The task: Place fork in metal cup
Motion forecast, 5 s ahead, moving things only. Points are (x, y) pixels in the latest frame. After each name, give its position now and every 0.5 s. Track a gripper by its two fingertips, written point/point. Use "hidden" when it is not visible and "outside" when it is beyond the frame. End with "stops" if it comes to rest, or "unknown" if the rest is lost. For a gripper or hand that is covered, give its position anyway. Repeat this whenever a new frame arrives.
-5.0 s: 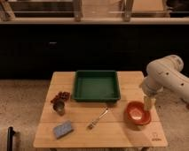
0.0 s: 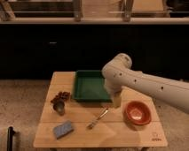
robot's right gripper: (116, 105)/(105, 86) (114, 103)/(104, 85) (113, 102)/(103, 84) (111, 100)/(101, 82) (109, 99)/(99, 81) (109, 97)/(99, 80) (108, 95)/(99, 78) (109, 94)/(99, 77) (110, 100)/(98, 82) (109, 106)/(93, 90) (104, 110)/(86, 98)

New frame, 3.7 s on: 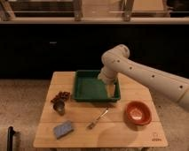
robot's right gripper: (108, 94)/(98, 77) (110, 103)/(97, 86) (106, 108)/(89, 94) (104, 111)/(85, 100) (103, 115)/(85, 104) (103, 117)/(85, 106) (103, 119)/(86, 108) (103, 120)/(86, 109) (105, 121)/(88, 111) (105, 124)/(89, 113) (103, 123)/(90, 114)

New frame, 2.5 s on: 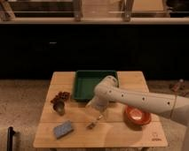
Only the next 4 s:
robot's right gripper: (103, 117)/(85, 106) (103, 119)/(86, 108) (103, 120)/(86, 109) (105, 121)/(88, 111) (105, 124)/(89, 113) (103, 123)/(90, 114) (98, 119)/(95, 117) (97, 118)/(96, 117) (97, 114)/(96, 113)

